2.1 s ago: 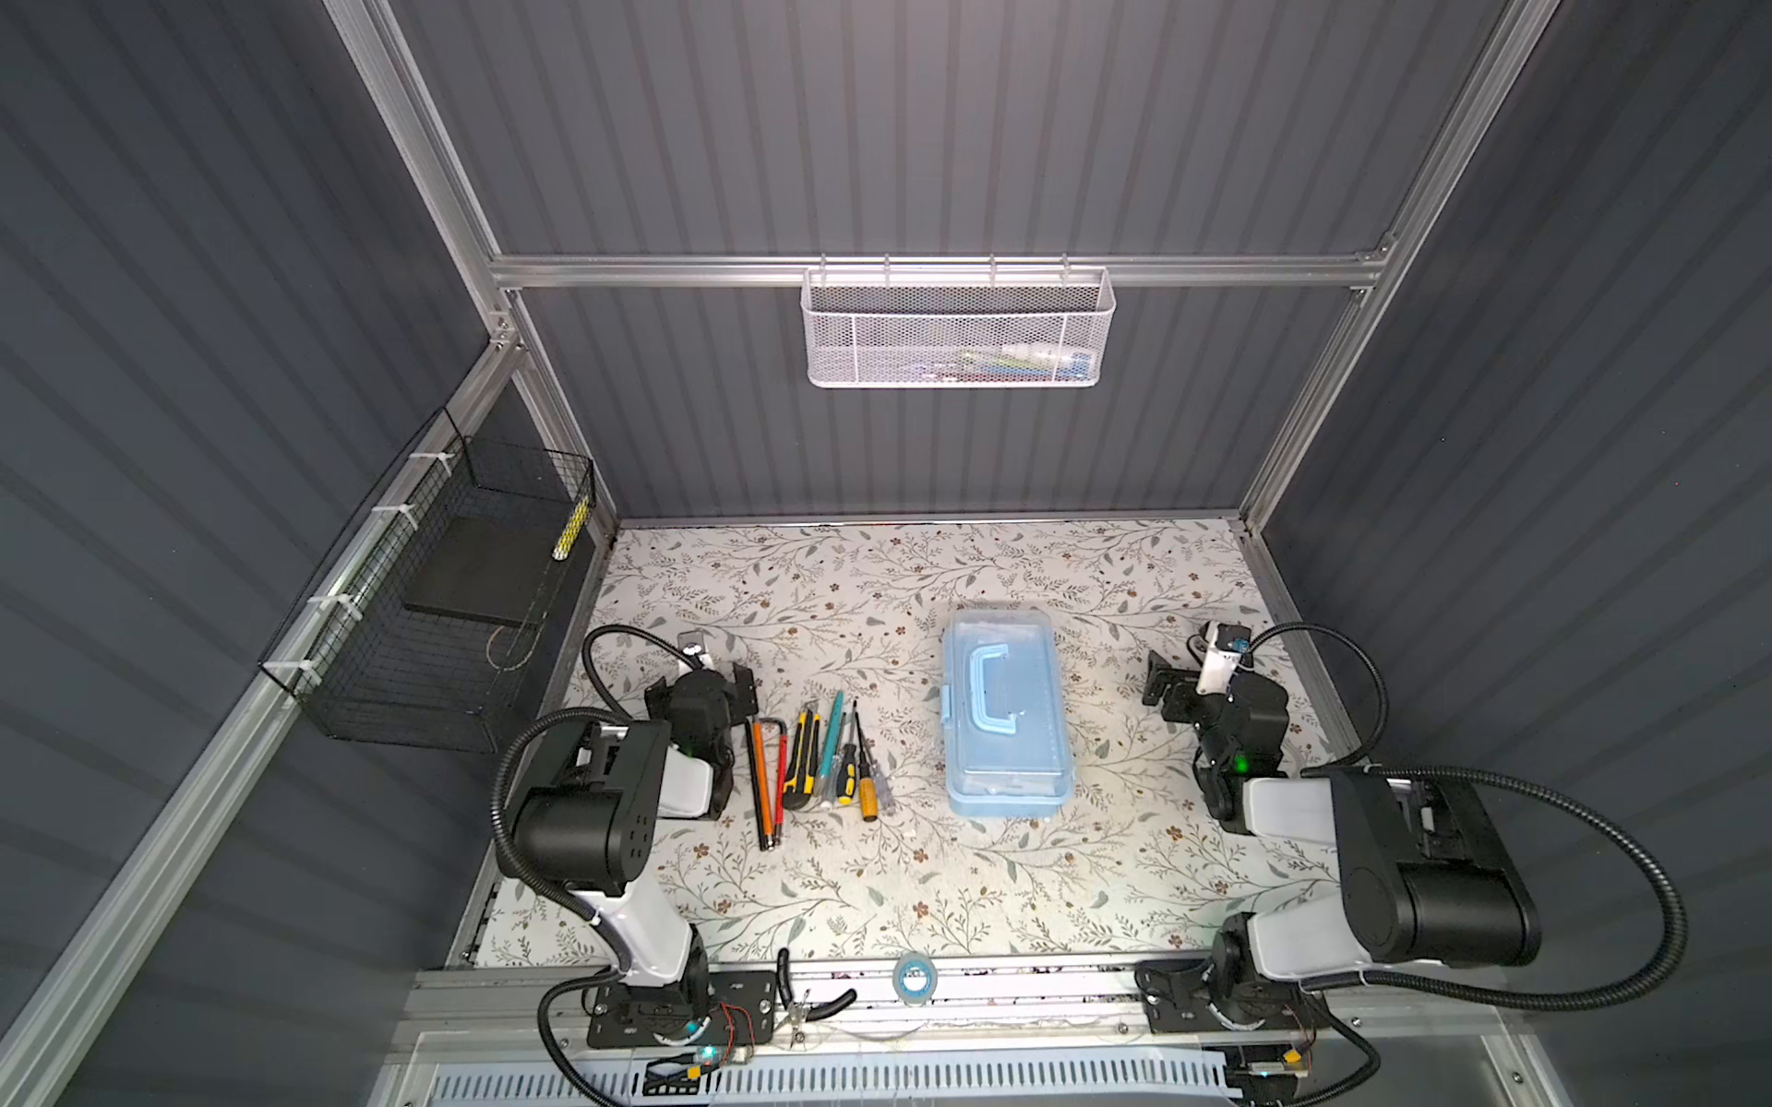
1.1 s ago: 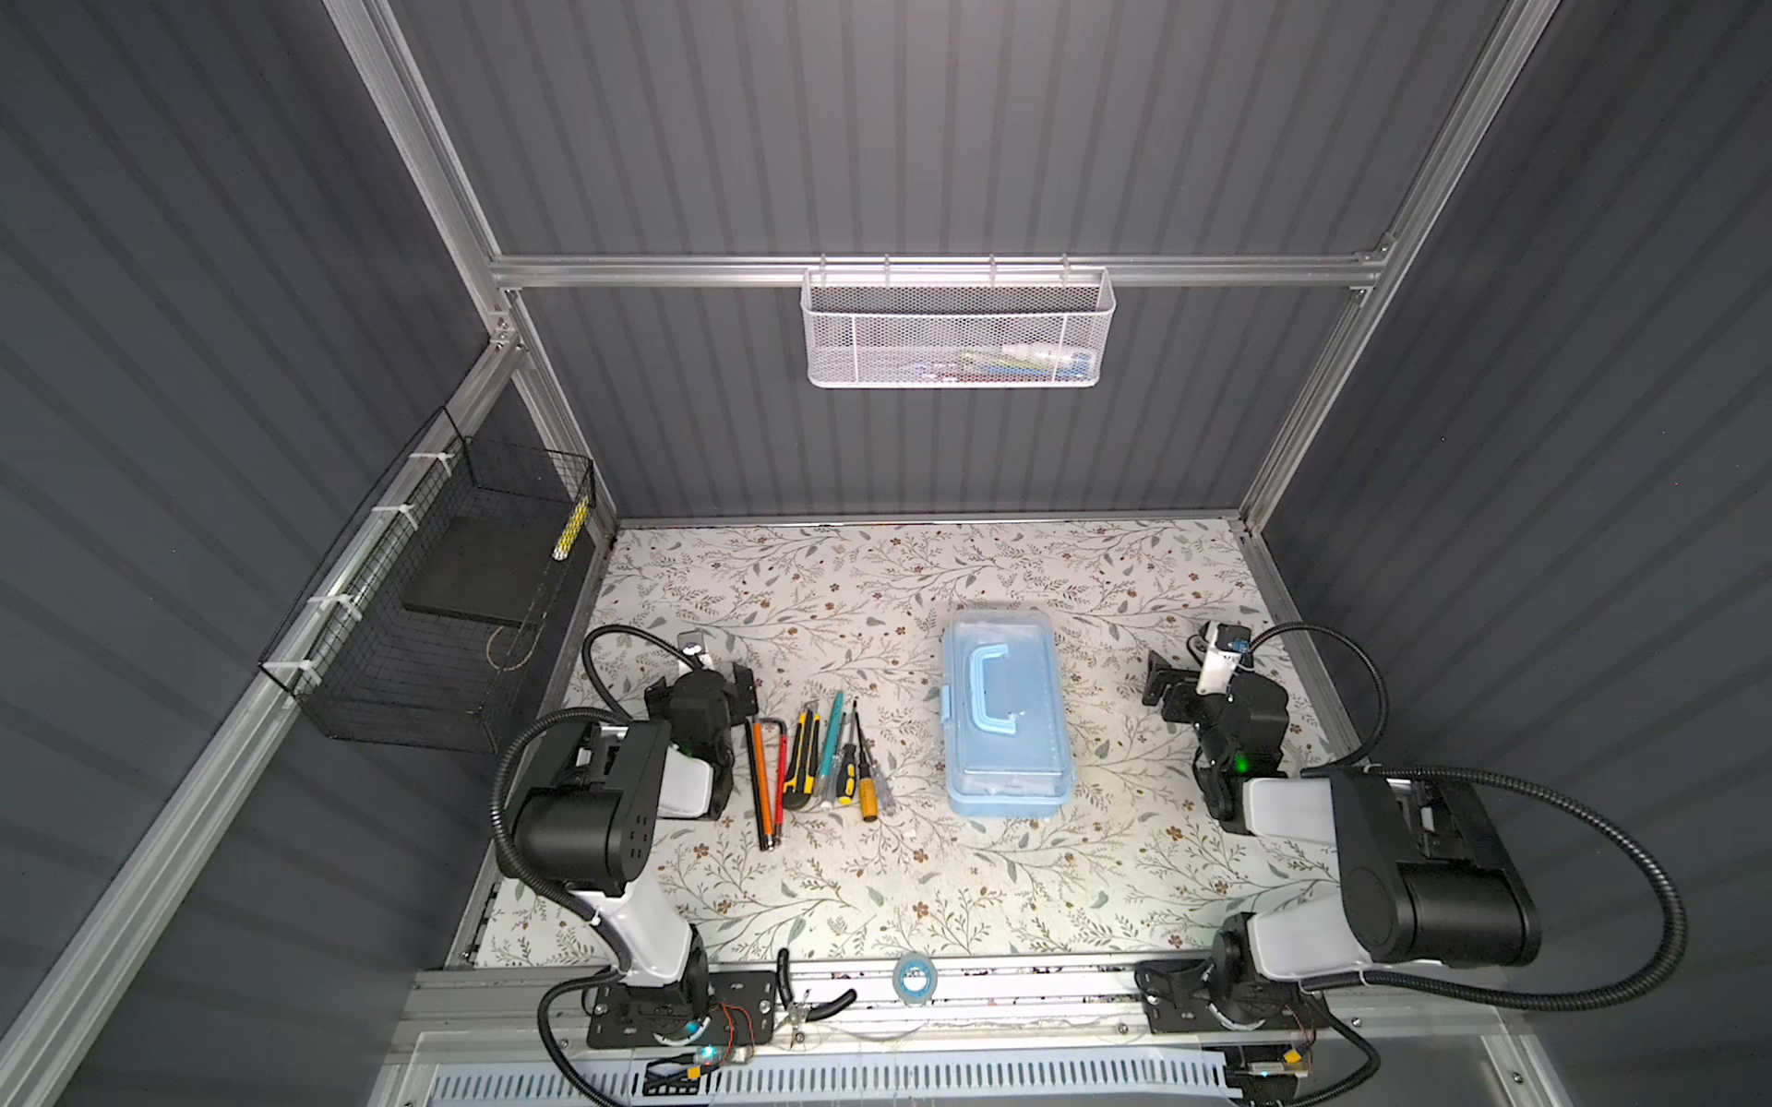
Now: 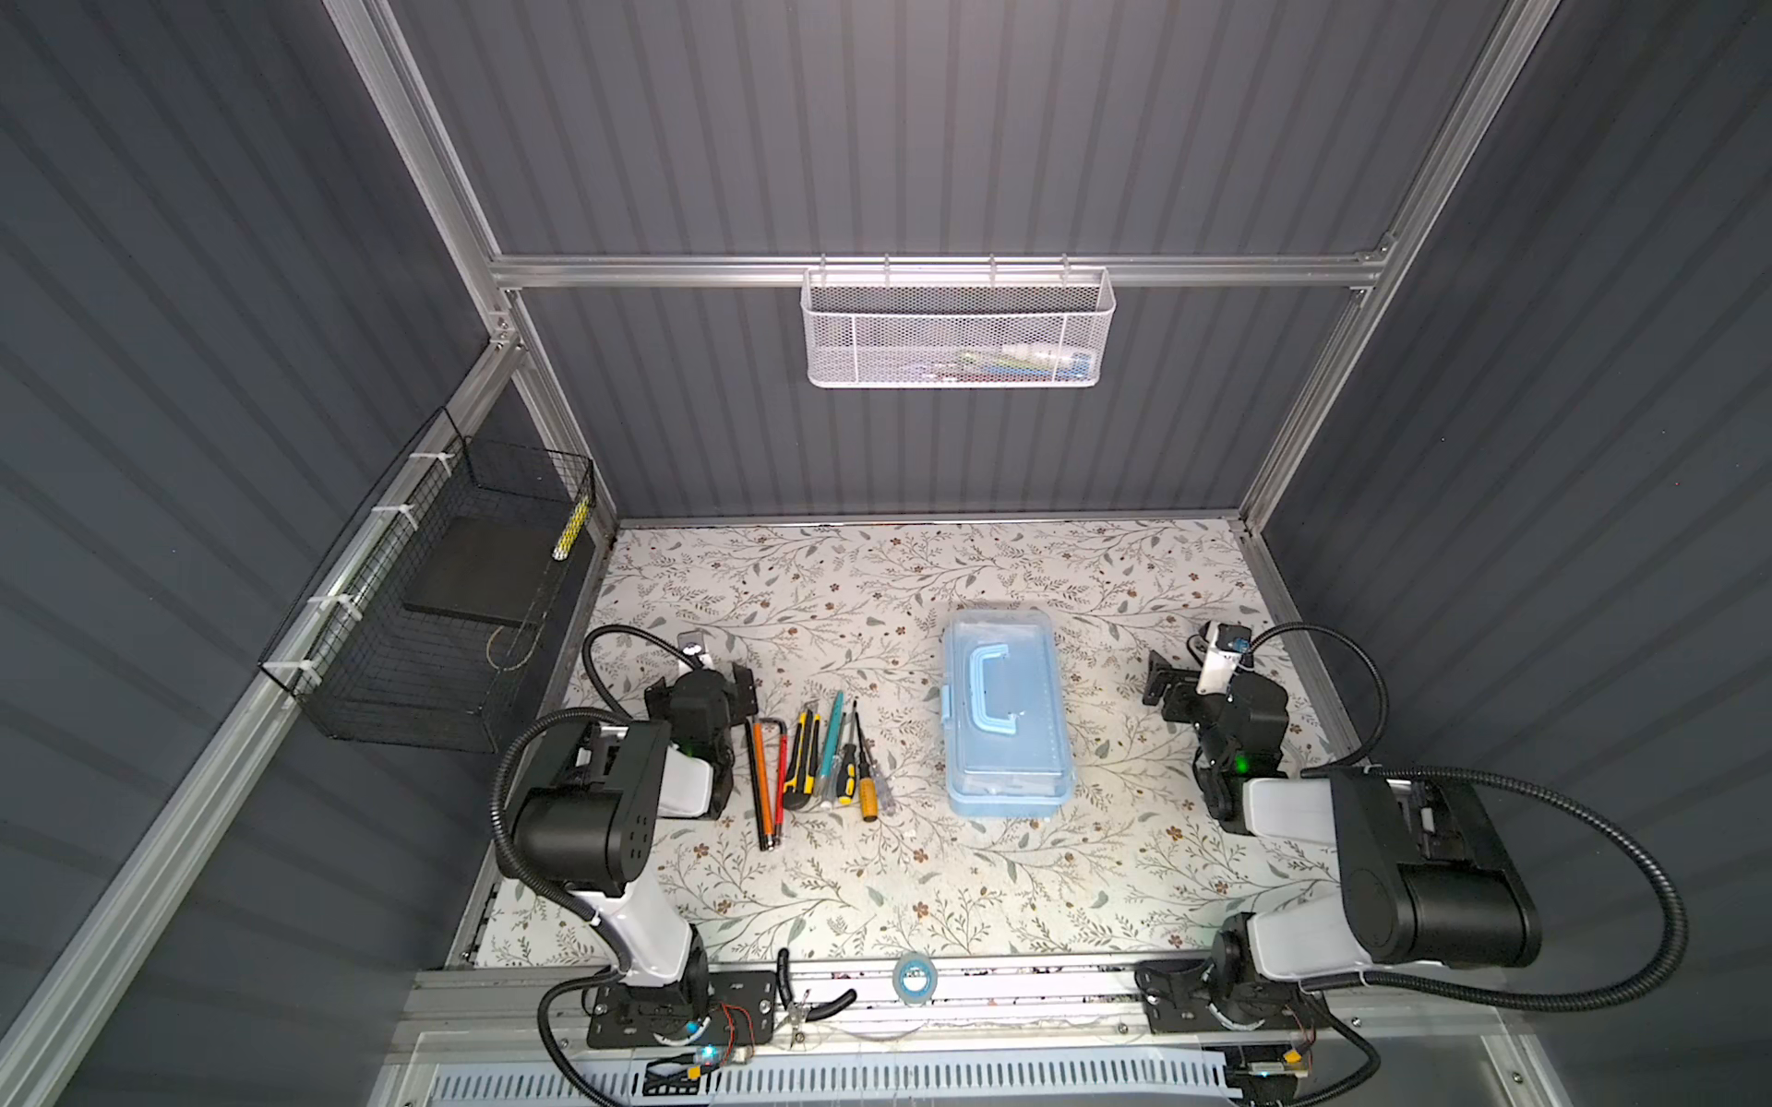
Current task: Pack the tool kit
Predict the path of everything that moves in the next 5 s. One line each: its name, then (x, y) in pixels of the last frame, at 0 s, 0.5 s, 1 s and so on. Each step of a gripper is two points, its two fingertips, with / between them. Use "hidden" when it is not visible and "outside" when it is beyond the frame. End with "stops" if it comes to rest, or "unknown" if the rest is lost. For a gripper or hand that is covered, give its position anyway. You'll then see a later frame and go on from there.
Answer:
robot's left gripper: (666, 681)/(731, 668) (668, 612)/(736, 591) (817, 658)/(867, 648) (870, 699)/(916, 692) (894, 703)/(939, 699) (896, 704)/(942, 699) (893, 695)/(940, 691) (893, 684)/(941, 681) (912, 679)/(959, 680) (903, 696)/(947, 696) (918, 693)/(955, 686)
robot's right gripper: (1152, 654)/(1218, 660) (1169, 573)/(1244, 594) (1061, 629)/(1092, 637) (971, 678)/(999, 686) (943, 674)/(967, 686) (943, 669)/(960, 684) (940, 665)/(952, 678) (943, 665)/(949, 671) (973, 676)/(975, 683) (994, 658)/(992, 665) (999, 654)/(998, 661)

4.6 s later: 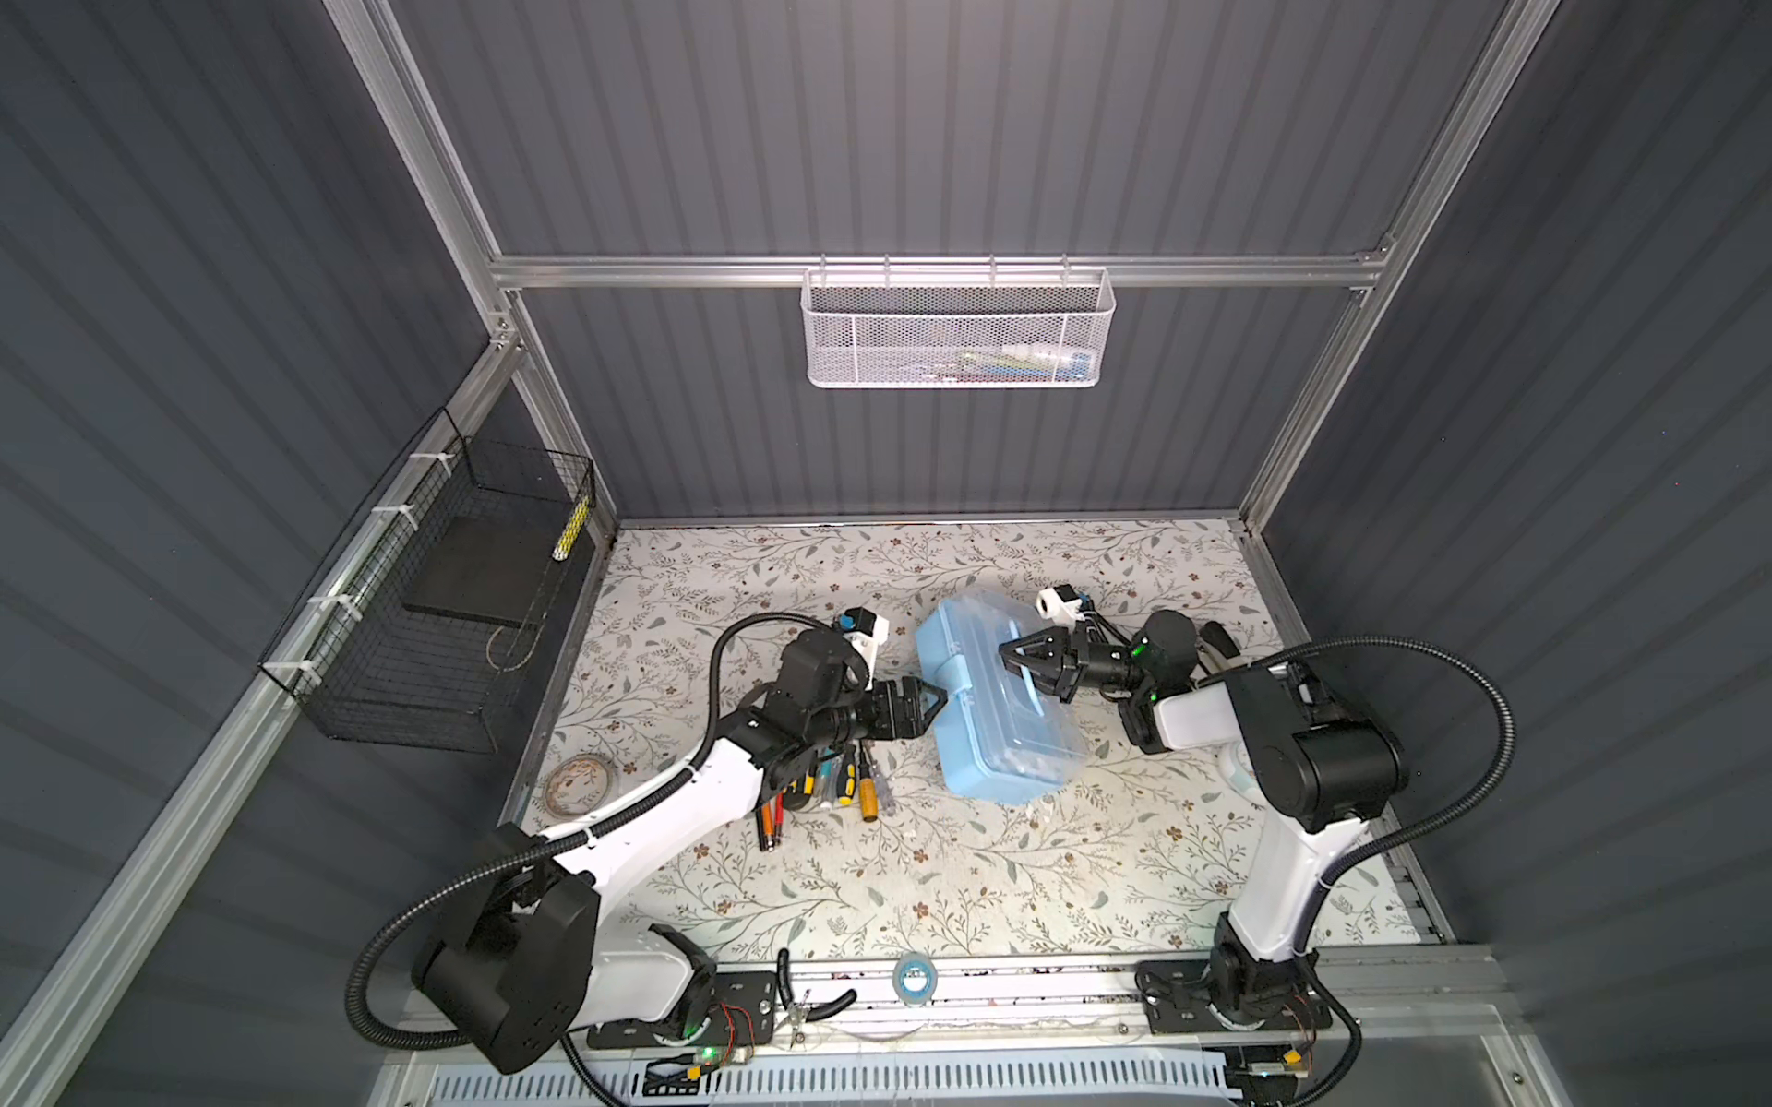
robot's left gripper: (897, 697)/(944, 696) (925, 690)/(959, 680) (940, 689)/(968, 676) (957, 670)/(961, 647) (949, 670)/(951, 642) (894, 659)/(924, 642) (895, 673)/(930, 658) (926, 650)/(956, 633) (959, 638)/(987, 620) (997, 619)/(1026, 604) (1068, 607)/(1101, 594)
robot's right gripper: (998, 655)/(996, 662) (999, 654)/(998, 661) (1001, 653)/(999, 661) (1010, 646)/(1008, 653) (1003, 650)/(1002, 657) (988, 668)/(994, 674) (976, 662)/(981, 668) (976, 658)/(978, 665) (980, 660)/(984, 672) (1041, 638)/(1067, 655) (1130, 653)/(1168, 672)

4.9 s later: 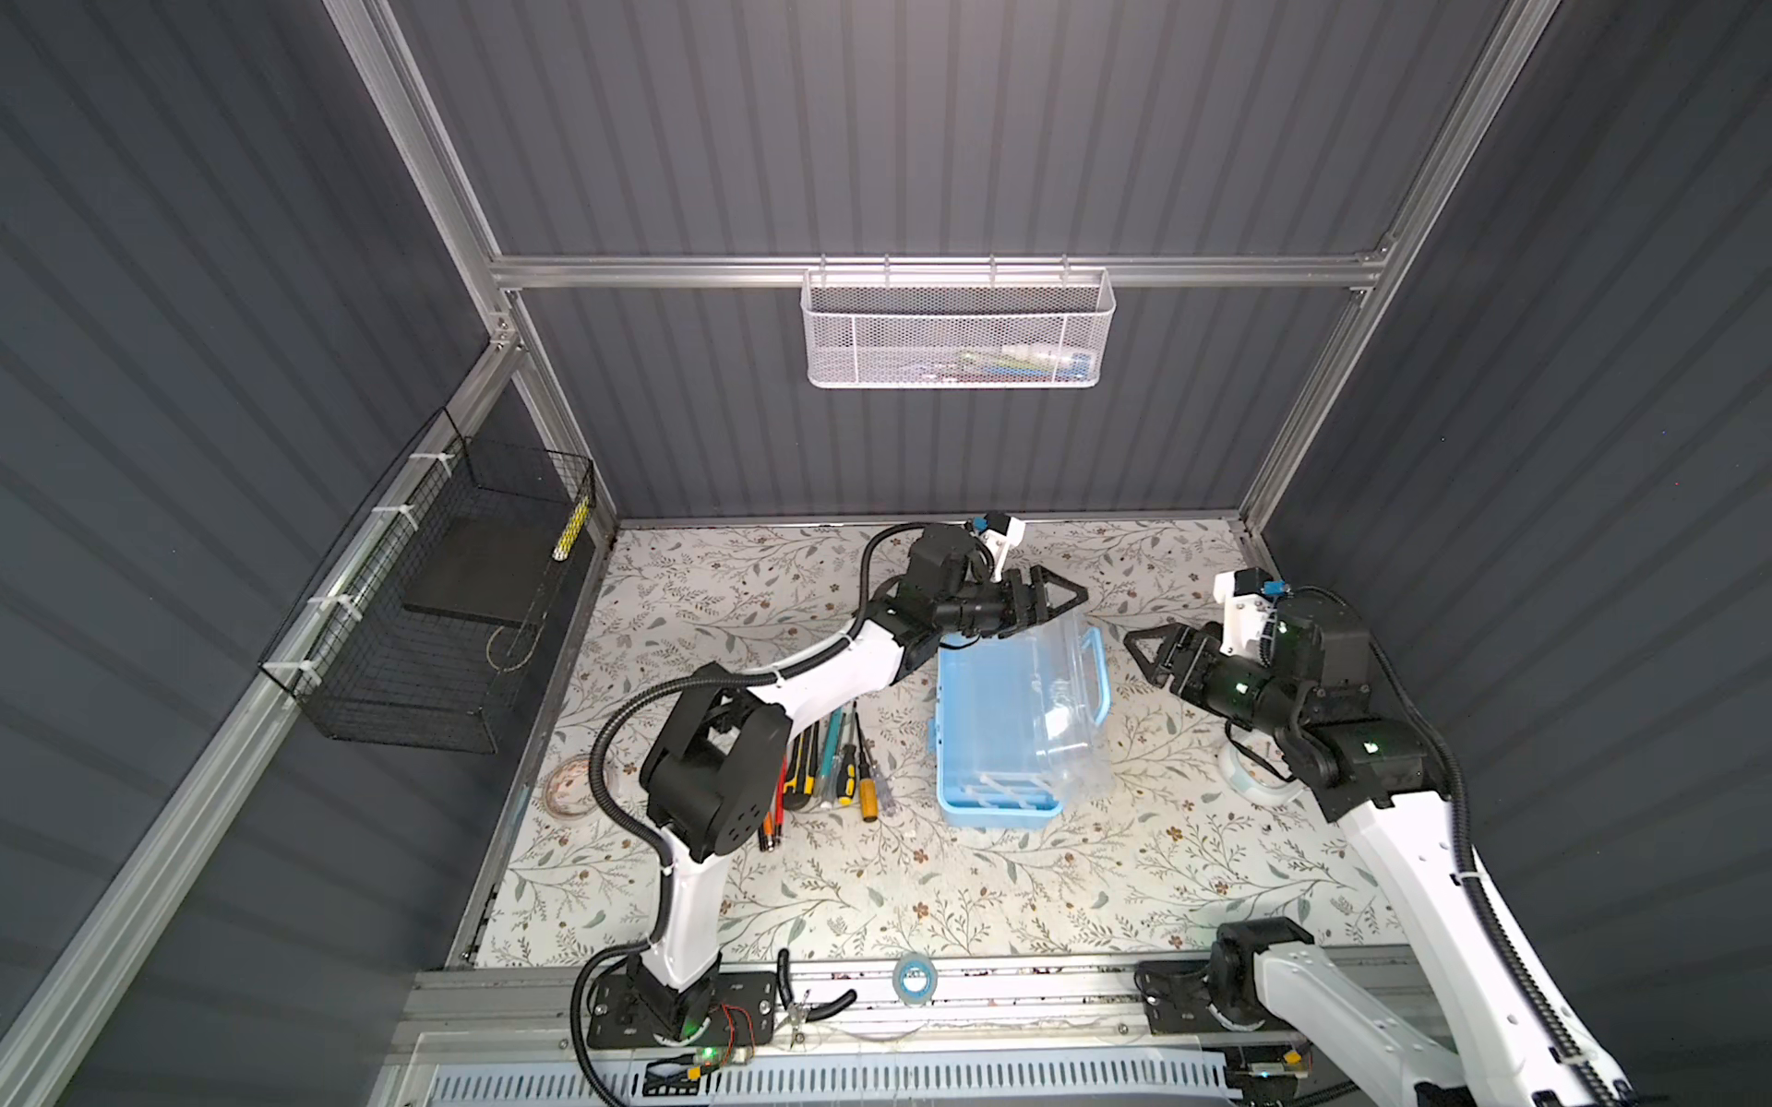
orange hex key: (764, 775) (764, 775) (764, 775) (764, 775) (764, 775) (764, 775) (764, 775) (765, 775) (770, 777) (771, 759) (826, 711)
robot's left gripper: (1055, 607)/(1087, 594) (1078, 605)/(1120, 592) (1092, 577)/(1142, 568) (974, 588)/(1029, 581) (824, 683)/(872, 681) (758, 747)/(789, 739) (750, 748)/(772, 741) (754, 754)/(769, 750) (758, 755)/(766, 753) (755, 752)/(762, 750) (809, 670)/(816, 668)
robot's right gripper: (1126, 638)/(1163, 657) (1146, 665)/(1190, 688) (1163, 663)/(1210, 687) (1147, 662)/(1188, 683) (1044, 681)/(1083, 690) (995, 691)/(1032, 699) (990, 692)/(1027, 700) (989, 695)/(1026, 703) (987, 696)/(1024, 704) (985, 692)/(1022, 701) (985, 680)/(1019, 691)

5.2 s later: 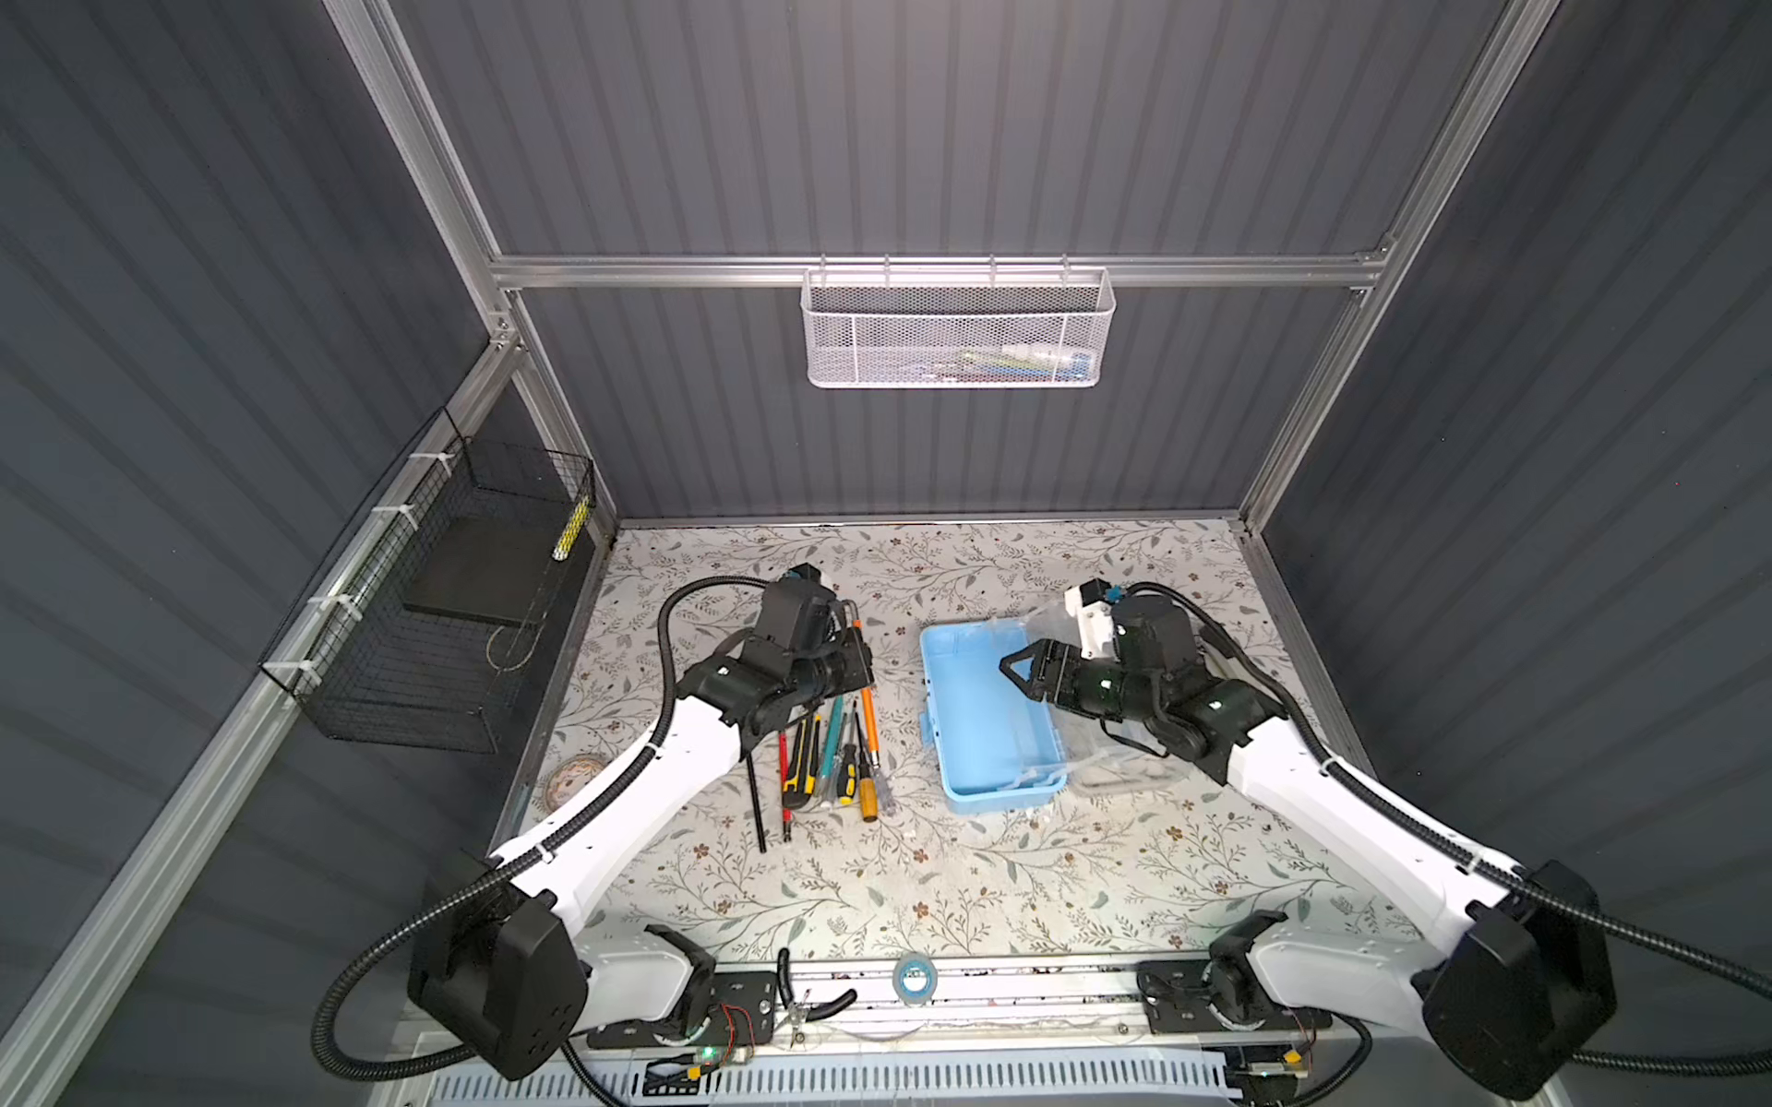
orange hex key: (864, 686) (939, 682) (980, 712) (988, 723) (991, 724) (991, 722) hidden (991, 722) stops
black hex key: (753, 780) (753, 780) (753, 780) (753, 780) (753, 780) (753, 780) (753, 780) (753, 780) (756, 780) (762, 768) (805, 715)
robot's left gripper: (860, 654)/(866, 652) (953, 647)/(959, 646) (979, 678)/(985, 677) (984, 693)/(997, 689) (970, 672)/(994, 668) (788, 707)/(827, 701) (743, 776)/(767, 769) (745, 776)/(759, 770) (752, 768)/(758, 766) (752, 767)/(757, 765) (815, 688)/(819, 687)
robot's right gripper: (1002, 664)/(1035, 676) (1044, 658)/(1076, 672) (1038, 664)/(1071, 679) (1038, 671)/(1071, 687) (1038, 663)/(1071, 676) (978, 691)/(1016, 688) (925, 758)/(965, 752) (913, 756)/(953, 751) (910, 745)/(949, 742) (905, 741)/(943, 740) (938, 710)/(972, 715)

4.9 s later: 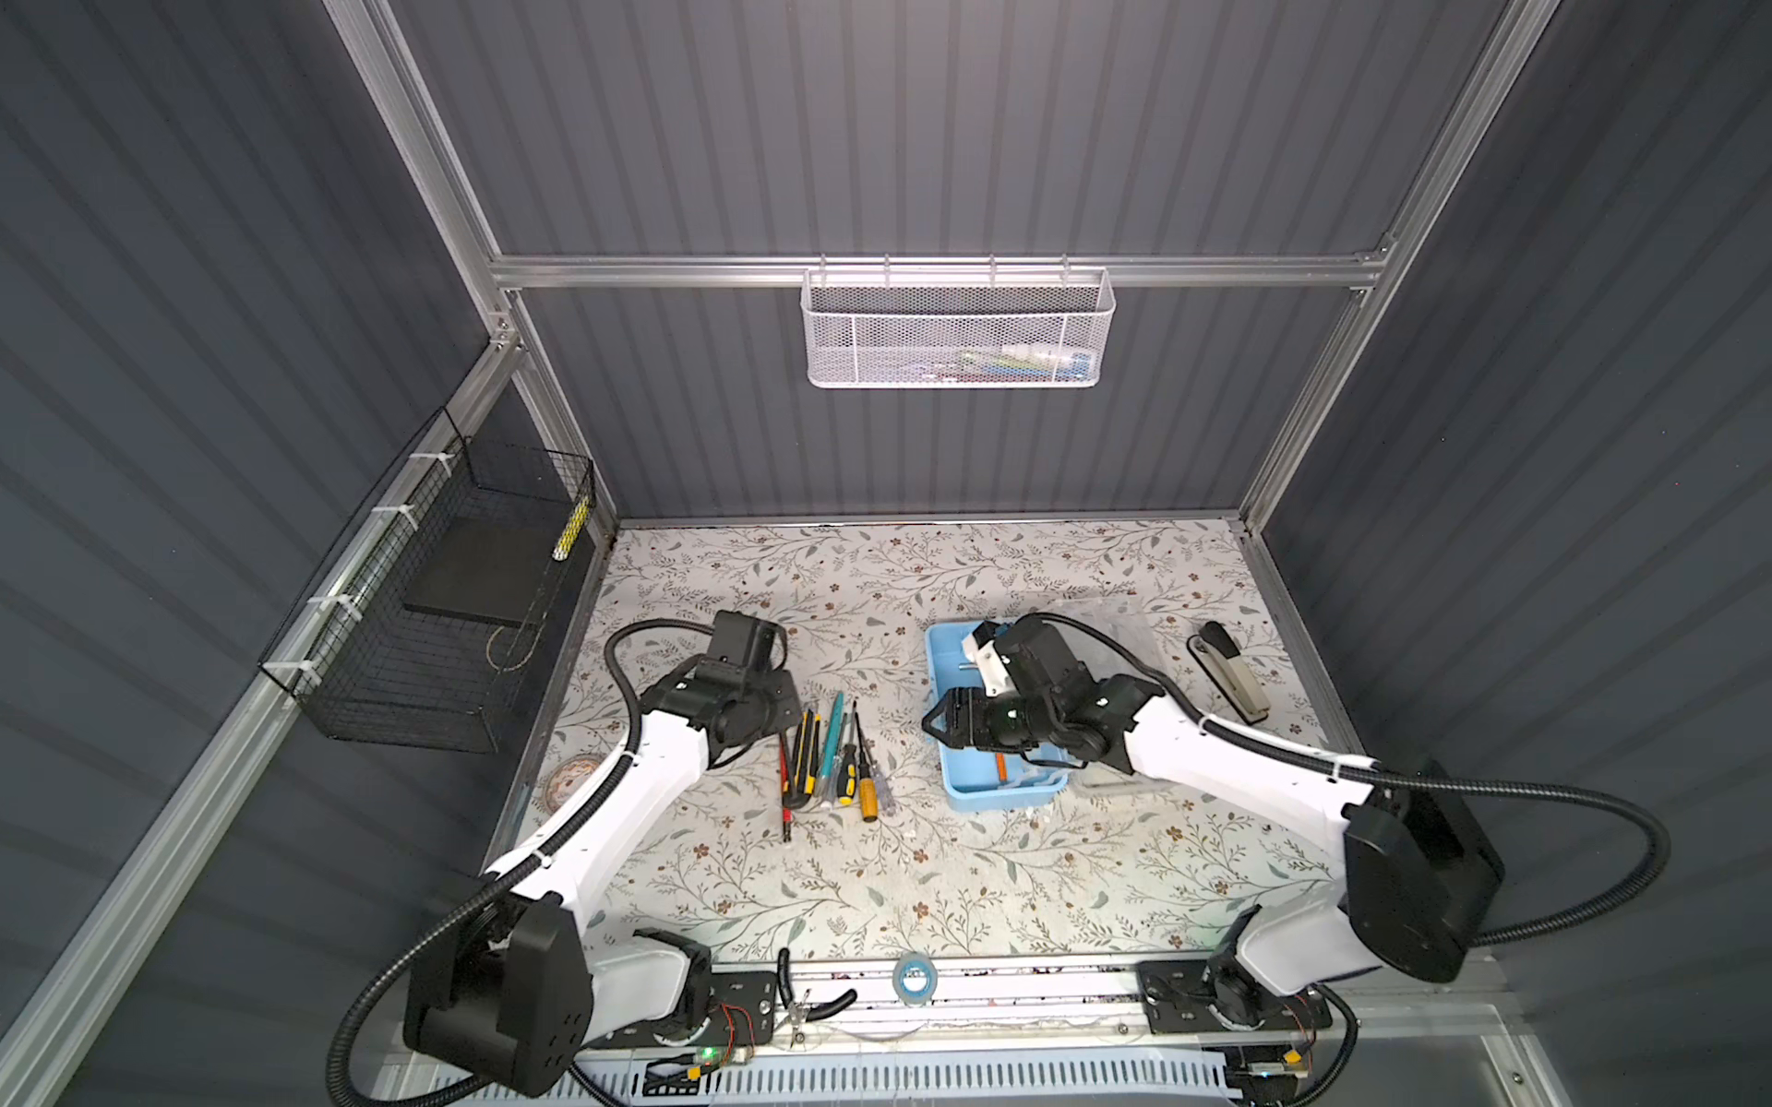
black hex key: (778, 728) (911, 664) (947, 691) (972, 714) (975, 726) stops
robot's left gripper: (778, 709)/(782, 707) (910, 642)/(914, 641) (952, 662)/(956, 661) (972, 698)/(976, 697) (974, 704)/(980, 703) (971, 696)/(989, 693) (859, 684)/(908, 685) (762, 719)/(801, 713) (769, 731)/(790, 727) (773, 743)/(786, 741) (777, 744)/(783, 743)
robot's right gripper: (923, 724)/(958, 728) (990, 668)/(1024, 677) (1005, 673)/(1040, 683) (1000, 682)/(1035, 693) (999, 687)/(1034, 698) (1000, 686)/(1035, 696) (972, 703)/(1007, 708) (937, 732)/(972, 736) stops

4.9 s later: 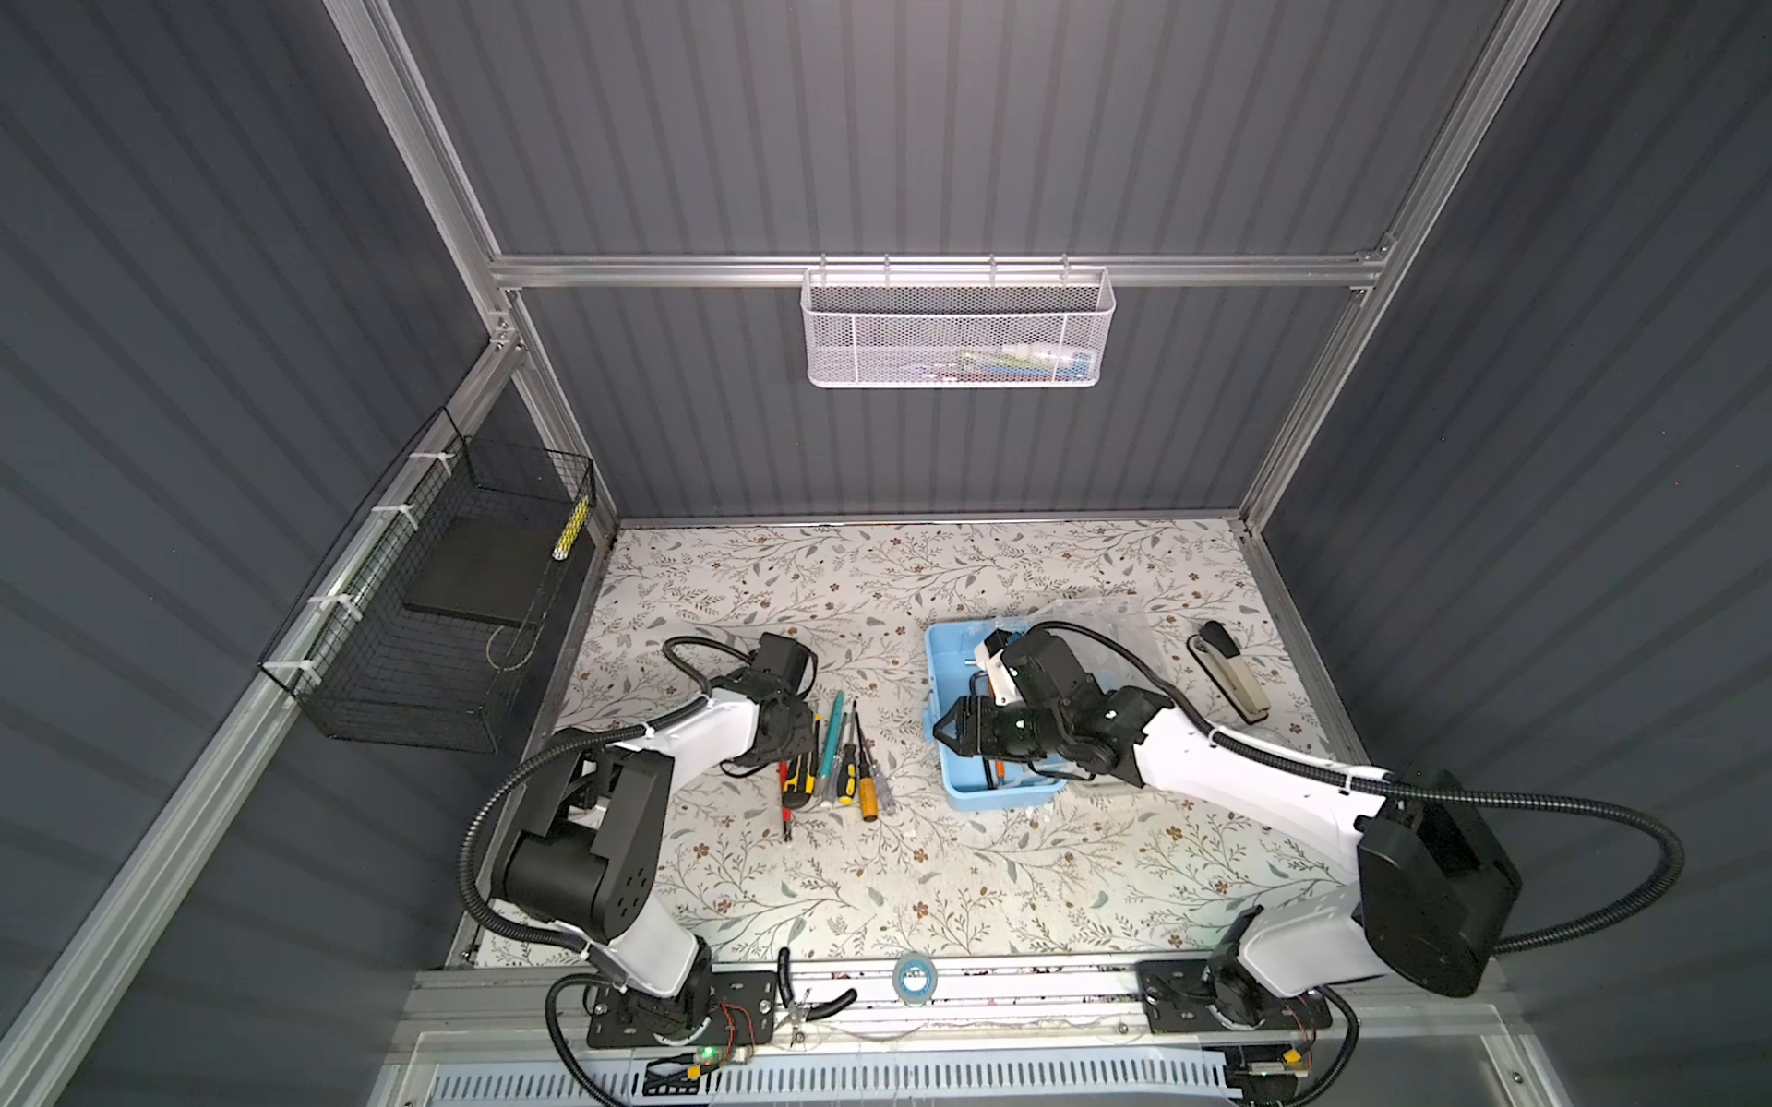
red hex key: (784, 778) (772, 773) (812, 717) (902, 692) (937, 700) (956, 714) (975, 728) stops
robot's left gripper: (777, 745)/(784, 744) (767, 743)/(772, 741) (784, 668)/(791, 667) (902, 641)/(909, 641) (935, 644)/(941, 643) (961, 670)/(966, 669) (969, 688)/(974, 687) (971, 681)/(994, 679) (925, 651)/(993, 656) (883, 661)/(953, 666) (809, 683)/(873, 678)
robot's right gripper: (934, 732)/(968, 736) (931, 729)/(965, 734) (943, 714)/(975, 721) (1013, 683)/(1046, 693) (1016, 694)/(1050, 704) (1011, 699)/(1046, 709) (1007, 703)/(1043, 714) (1005, 694)/(1042, 704) (983, 686)/(1017, 691) (955, 704)/(987, 702) (958, 725)/(996, 723)

